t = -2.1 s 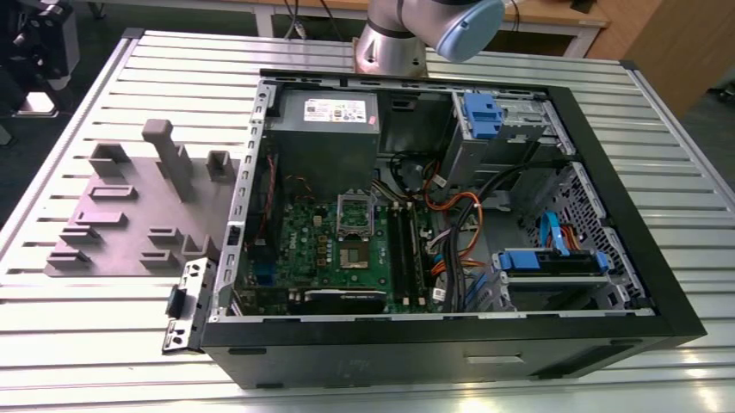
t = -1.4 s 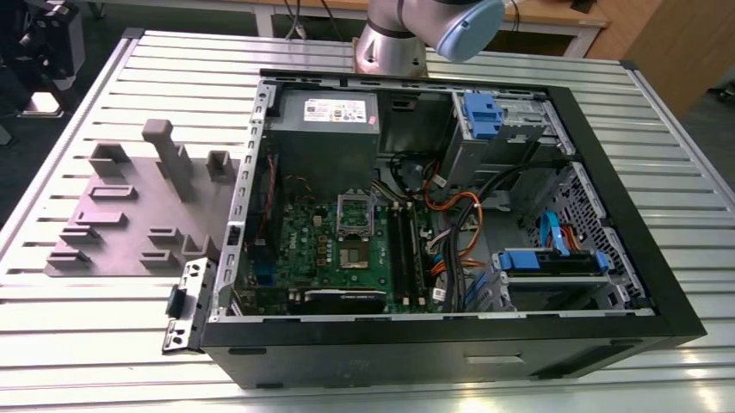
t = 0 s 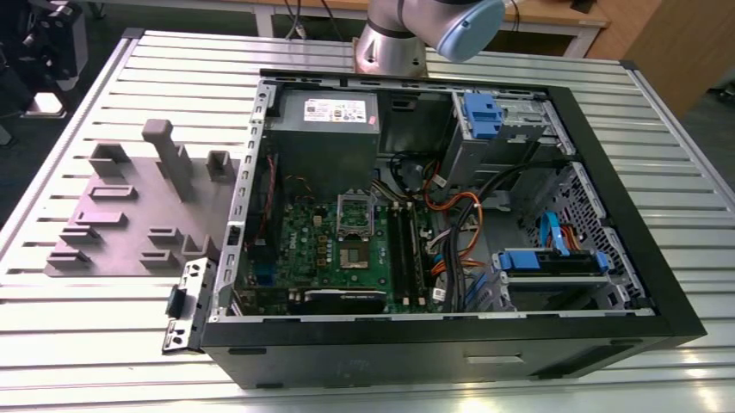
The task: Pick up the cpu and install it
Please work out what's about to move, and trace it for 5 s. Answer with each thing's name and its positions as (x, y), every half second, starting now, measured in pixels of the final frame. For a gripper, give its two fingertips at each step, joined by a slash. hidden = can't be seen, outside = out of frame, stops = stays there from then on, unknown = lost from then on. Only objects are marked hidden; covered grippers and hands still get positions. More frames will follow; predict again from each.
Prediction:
square silver CPU chip: (46, 104) (49, 105) (56, 106) (65, 107) (69, 107) (69, 107) (68, 105) (66, 102) stops
gripper: (76, 116)/(35, 116) (77, 117)/(36, 116) (86, 117)/(46, 117) (95, 118)/(54, 118) (98, 118)/(57, 118) (98, 118)/(58, 118) (98, 118)/(57, 117) (94, 113)/(54, 113) stops

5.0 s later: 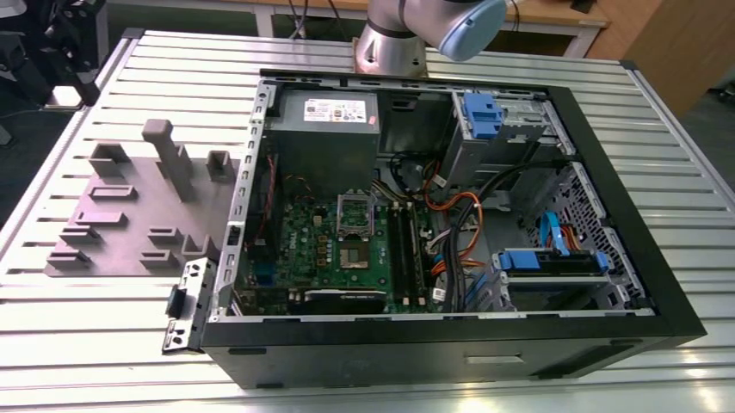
square silver CPU chip: (65, 98) (72, 98) (72, 98) (71, 100) (70, 103) (82, 105) (93, 106) (100, 107) (103, 107) stops
gripper: (94, 109)/(53, 109) (101, 109)/(60, 109) (102, 109)/(60, 109) (101, 110)/(60, 110) (98, 115)/(56, 115) (107, 116)/(65, 116) (125, 117)/(84, 117) (129, 118)/(88, 117) (130, 118)/(89, 117) stops

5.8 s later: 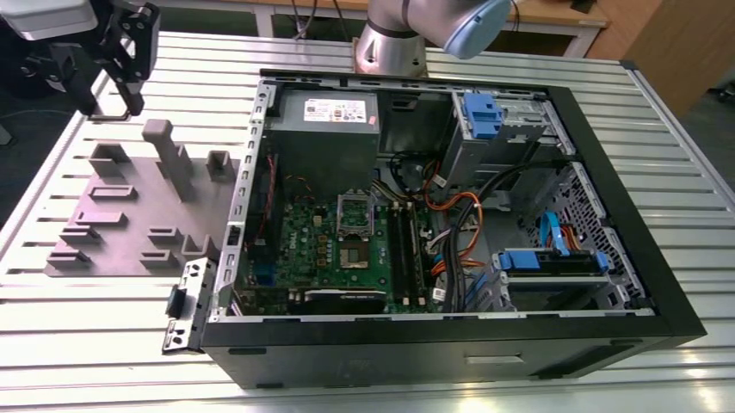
square silver CPU chip: (110, 107) (112, 107) (115, 107) (117, 107) (120, 107) (123, 107) (124, 109) (126, 113) (139, 115) (152, 117) (162, 119)
gripper: (138, 118)/(97, 118) (140, 118)/(99, 118) (143, 118)/(101, 118) (145, 118)/(104, 118) (148, 118)/(107, 118) (152, 118)/(111, 118) (153, 120)/(112, 120) (152, 125)/(111, 124) (164, 126)/(123, 126) (177, 127)/(136, 127) (190, 129)/(149, 129)

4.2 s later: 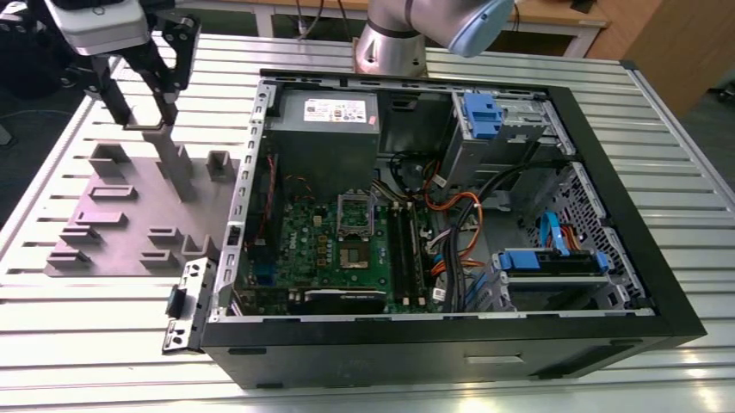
square silver CPU chip: (145, 116) (156, 118) (166, 121) (173, 125) (172, 132) (174, 133) (179, 133) (189, 133) (193, 133) (196, 134) (200, 134)
gripper: (171, 127)/(130, 126) (181, 128)/(140, 127) (195, 130)/(154, 130) (200, 135)/(159, 135) (199, 142)/(157, 142) (200, 143)/(159, 143) (205, 143)/(164, 143) (215, 143)/(174, 143) (224, 143)/(182, 143) stops

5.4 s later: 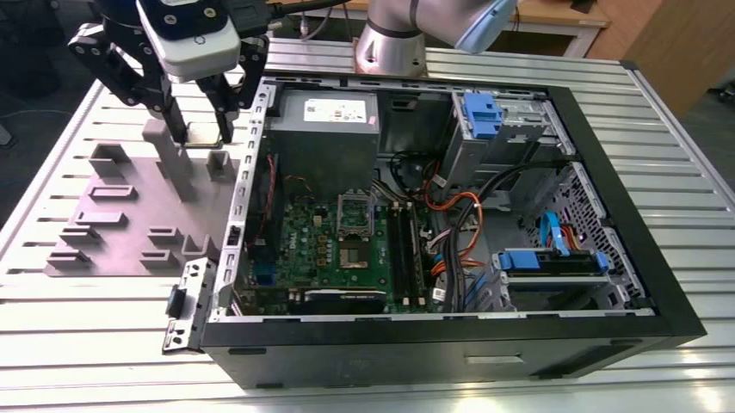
square silver CPU chip: (202, 134) (208, 134) (214, 134) (215, 140) (217, 146) (231, 147) (250, 148) (271, 149) (286, 149) (299, 149) (313, 148)
gripper: (229, 143)/(187, 143) (231, 143)/(190, 143) (241, 143)/(200, 143) (242, 147)/(201, 147) (242, 155)/(200, 154) (254, 156)/(212, 156) (273, 157)/(232, 157) (293, 157)/(252, 157) (314, 158)/(274, 158) (332, 157)/(292, 157) (341, 155)/(302, 155)

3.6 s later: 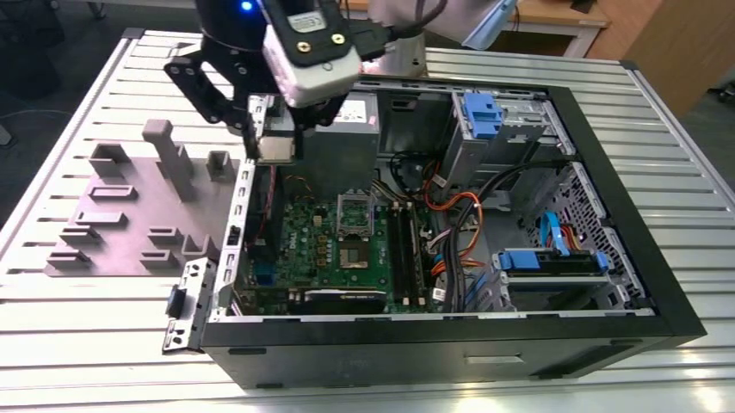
square silver CPU chip: (276, 149) (289, 149) (302, 149) (315, 148) (328, 148) (340, 146) (351, 144) (363, 141) (370, 140) stops
gripper: (297, 157)/(257, 157) (319, 158)/(278, 158) (334, 156)/(294, 156) (342, 155)/(303, 155) (350, 155)/(311, 154) (363, 153)/(325, 152) (373, 149)/(336, 147) (383, 146)/(347, 144) (392, 146)/(356, 145) stops

